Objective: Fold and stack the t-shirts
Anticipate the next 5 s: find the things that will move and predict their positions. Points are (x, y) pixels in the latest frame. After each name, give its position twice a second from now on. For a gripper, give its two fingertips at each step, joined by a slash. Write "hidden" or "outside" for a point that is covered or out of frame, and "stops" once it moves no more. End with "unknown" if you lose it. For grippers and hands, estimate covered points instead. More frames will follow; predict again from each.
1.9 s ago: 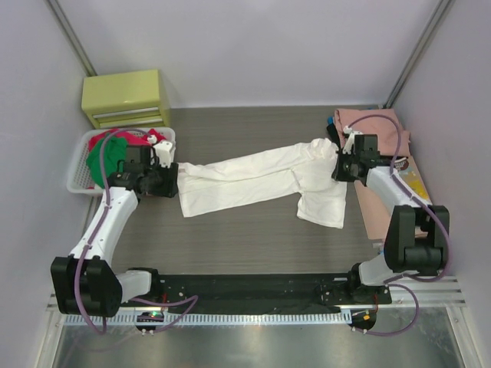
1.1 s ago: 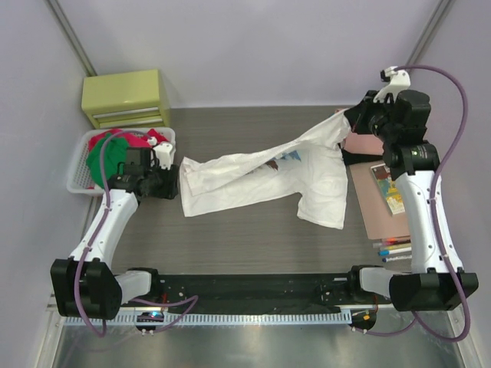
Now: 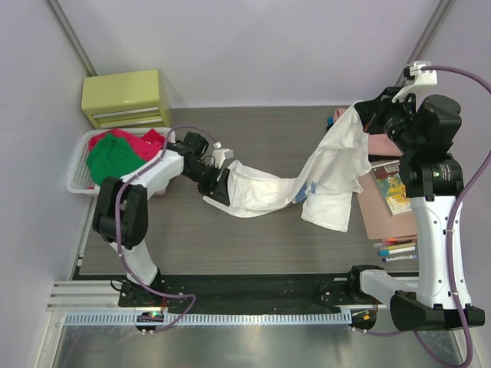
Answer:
white t-shirt with brushstroke print: (305, 178) (305, 179) (305, 179) (305, 179) (305, 179) (305, 180) (293, 187) (279, 196) (273, 213) (266, 204) (278, 203)
robot's left gripper: (223, 202)/(230, 204) (226, 205)/(232, 206) (232, 198)/(238, 198) (234, 204)/(240, 204) (238, 205)/(240, 205) (236, 203)/(236, 203) (209, 155)/(209, 155) (133, 160)/(133, 160) (90, 162)/(90, 162) (93, 163)/(93, 163) (88, 165)/(88, 165)
robot's right gripper: (359, 103)/(359, 103) (357, 106)/(357, 106) (356, 108)/(356, 108) (356, 107)/(356, 107) (358, 107)/(358, 107) (358, 108)/(358, 108) (363, 132)/(363, 132) (401, 137)/(401, 137) (449, 126)/(449, 126) (461, 124)/(461, 124) (462, 134)/(462, 134)

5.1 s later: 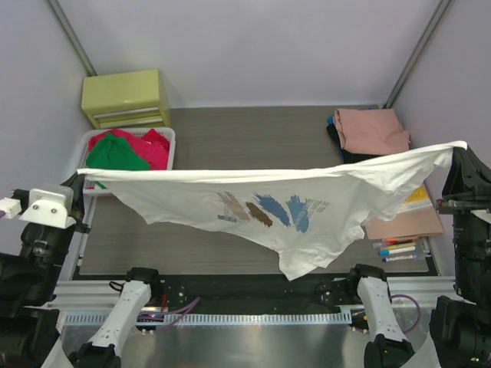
white t-shirt with brushstroke print: (280, 203) (279, 201) (278, 199) (278, 196) (265, 202) (273, 193) (275, 195) (274, 197) (272, 186) (271, 185) (269, 181)
robot's left gripper: (84, 166)/(84, 166) (16, 135)/(16, 135) (66, 128)/(66, 128) (41, 151)/(41, 151) (75, 126)/(75, 126) (135, 127)/(135, 127) (165, 149)/(165, 149) (174, 149)/(174, 149) (178, 130)/(178, 130) (181, 132)/(181, 132) (181, 113)/(181, 113)
robot's right gripper: (464, 134)/(464, 134) outside outside outside outside (418, 88)/(418, 88) (371, 128)/(371, 128) (340, 126)/(340, 126) (341, 100)/(341, 100) (338, 108)/(338, 108) (339, 107)/(339, 107)

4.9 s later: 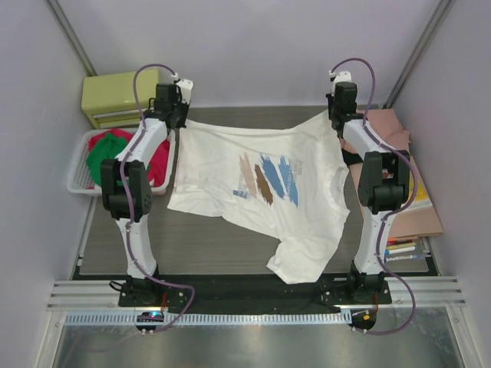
robot's left gripper: (181, 120)/(181, 120) (183, 106)/(183, 106) (174, 119)/(188, 123) (138, 121)/(155, 123) (139, 168)/(139, 168) (121, 163)/(121, 163) (123, 166)/(123, 166) (143, 171)/(143, 171) (142, 169)/(142, 169) stops
robot's right gripper: (339, 108)/(339, 108) (336, 115)/(336, 115) (326, 115)/(345, 112) (357, 111)/(383, 111) (364, 165)/(364, 165) (329, 196)/(329, 196) (300, 209)/(300, 209) (295, 221)/(295, 221) (297, 217)/(297, 217) (293, 228)/(293, 228) (307, 219)/(307, 219)

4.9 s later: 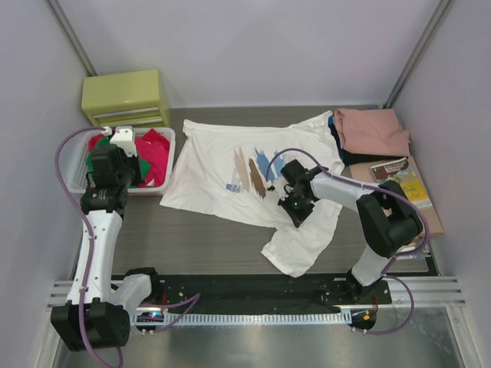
robot's left gripper: (139, 168)/(139, 168) (139, 168)/(139, 168) (142, 172)/(142, 172) (184, 144)/(184, 144) (199, 122)/(199, 122) (198, 143)/(198, 143) (194, 150)/(194, 150) (184, 154)/(193, 156) (185, 160)/(185, 160) (181, 166)/(191, 168) (181, 154)/(194, 155)
robot's right gripper: (297, 225)/(297, 225) (314, 218)/(315, 218) (315, 146)/(319, 142) (331, 171)/(335, 168) (339, 165)/(344, 163) (334, 165)/(338, 163) (333, 168)/(338, 166) (330, 170)/(337, 166) (330, 169)/(337, 166) (324, 171)/(338, 165) (324, 173)/(339, 165)

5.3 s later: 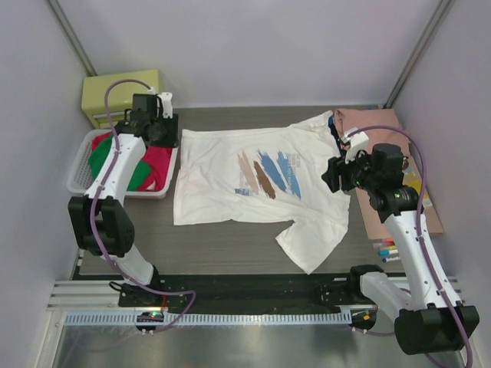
robot's left gripper: (170, 143)/(179, 143) (175, 166)/(175, 166) (183, 192)/(183, 192) (205, 210)/(205, 210) (205, 217)/(205, 217) (205, 220)/(205, 220) (202, 223)/(202, 223) (200, 224)/(200, 224) (190, 203)/(190, 203) (161, 138)/(179, 144) (173, 180)/(188, 187)
robot's right gripper: (323, 175)/(338, 167) (330, 182)/(330, 182) (327, 198)/(327, 198) (325, 201)/(325, 201) (325, 202)/(325, 202) (318, 194)/(318, 194) (321, 173)/(321, 173) (321, 172)/(321, 172) (346, 157)/(346, 157) (333, 170)/(352, 166) (336, 176)/(354, 173)

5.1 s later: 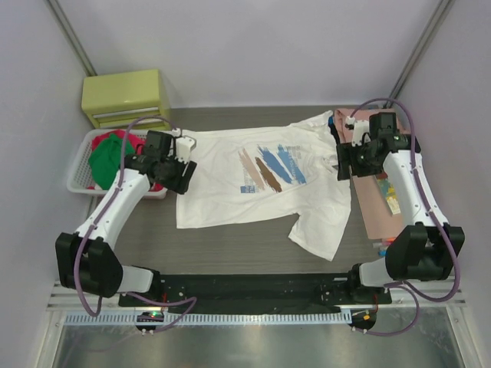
robot's left gripper: (172, 182)/(187, 189) (165, 204)/(181, 213) (178, 200)/(178, 200) (184, 205)/(184, 205) (190, 203)/(190, 203) (190, 202)/(190, 202) (191, 203)/(191, 203) (190, 203)/(190, 203) (199, 149)/(199, 149) (197, 151)/(197, 151) (191, 155)/(191, 155)
robot's right gripper: (338, 178)/(357, 174) (346, 218)/(365, 212) (350, 219)/(350, 219) (342, 203)/(342, 203) (339, 199)/(339, 199) (351, 213)/(351, 213) (354, 219)/(354, 219) (361, 178)/(364, 177) (359, 191)/(359, 191) stops

